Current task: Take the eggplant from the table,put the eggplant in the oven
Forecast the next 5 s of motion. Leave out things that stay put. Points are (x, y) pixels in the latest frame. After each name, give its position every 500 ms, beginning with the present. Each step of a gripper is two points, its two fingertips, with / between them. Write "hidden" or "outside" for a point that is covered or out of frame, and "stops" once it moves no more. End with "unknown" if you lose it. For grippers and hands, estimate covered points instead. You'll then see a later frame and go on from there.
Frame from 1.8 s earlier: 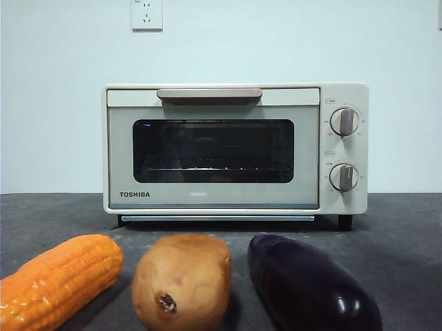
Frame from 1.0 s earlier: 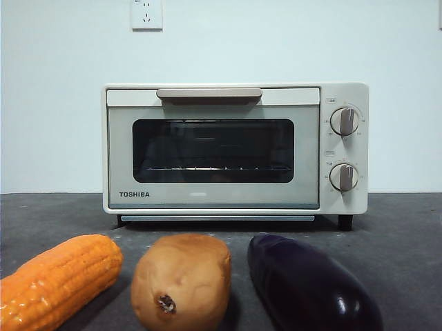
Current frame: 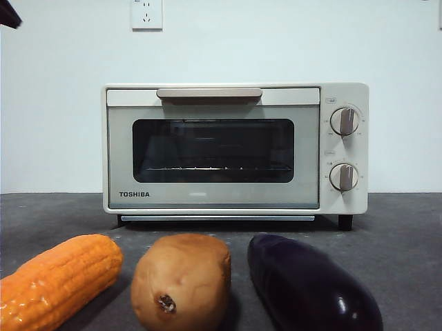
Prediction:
purple eggplant: (313, 288) (313, 288) (313, 288) (325, 282) (377, 164) (423, 21) hidden hidden (359, 52) (293, 103) (238, 136)
oven door with glass window: (213, 148) (213, 148) (213, 148) (213, 148) (213, 148) (213, 148) (213, 150) (210, 205) (209, 222) stops
left gripper: (16, 28)/(21, 22) (43, 30)/(48, 24) (44, 30)/(50, 23) (45, 31)/(51, 24) (72, 46)/(78, 40) (179, 56)/(183, 52) (197, 89)/(202, 86) (174, 61)/(181, 58) (87, 83)/(94, 80) outside (0, 150)/(3, 145)
right gripper: outside (321, 111)/(385, 142) (244, 253)/(315, 253) (259, 258)/(301, 249) (298, 160)/(338, 150) outside outside outside (307, 22)/(338, 24) (254, 91)/(268, 85) (210, 137)/(217, 129)

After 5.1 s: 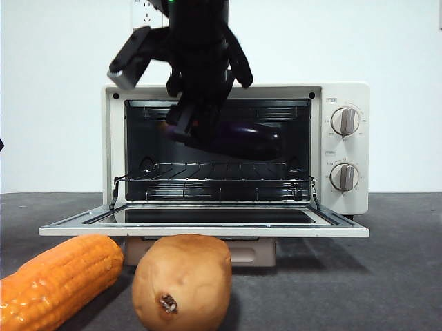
purple eggplant: (227, 140) (225, 156) (223, 158) (223, 158) (223, 158) (223, 155) (223, 145) (224, 145) (223, 150) stops
oven door with glass window: (209, 221) (209, 221) (209, 221) (209, 221) (209, 221) (209, 213) (210, 181) (214, 148) stops
left gripper: (0, 150)/(3, 145) (0, 150)/(3, 145) (0, 151)/(4, 146) (8, 189)/(15, 183) (30, 250)/(37, 243) (53, 246)/(60, 239) (82, 209)/(87, 202) (120, 121)/(124, 115) (120, 58)/(123, 53) (62, 62)/(66, 57) (19, 94)/(24, 87)
right gripper: (202, 143)/(209, 135) (203, 164)/(209, 155) (190, 166)/(197, 154) (182, 131)/(188, 124) outside outside outside outside outside outside (407, 76)/(412, 83)

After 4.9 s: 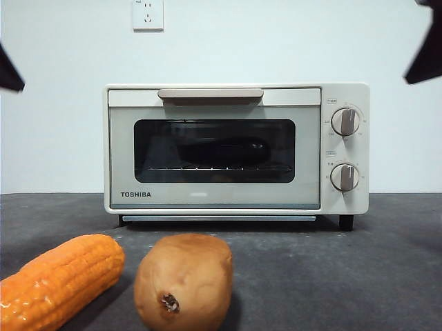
left gripper: (19, 91)/(24, 84) (18, 103)/(23, 96) outside outside outside outside outside outside outside outside outside
right gripper: (405, 77)/(410, 83) (416, 72)/(420, 79) (417, 72)/(421, 80) (418, 72)/(422, 79) (418, 72)/(422, 79) (418, 72)/(422, 79) (420, 68)/(424, 75) outside outside outside outside

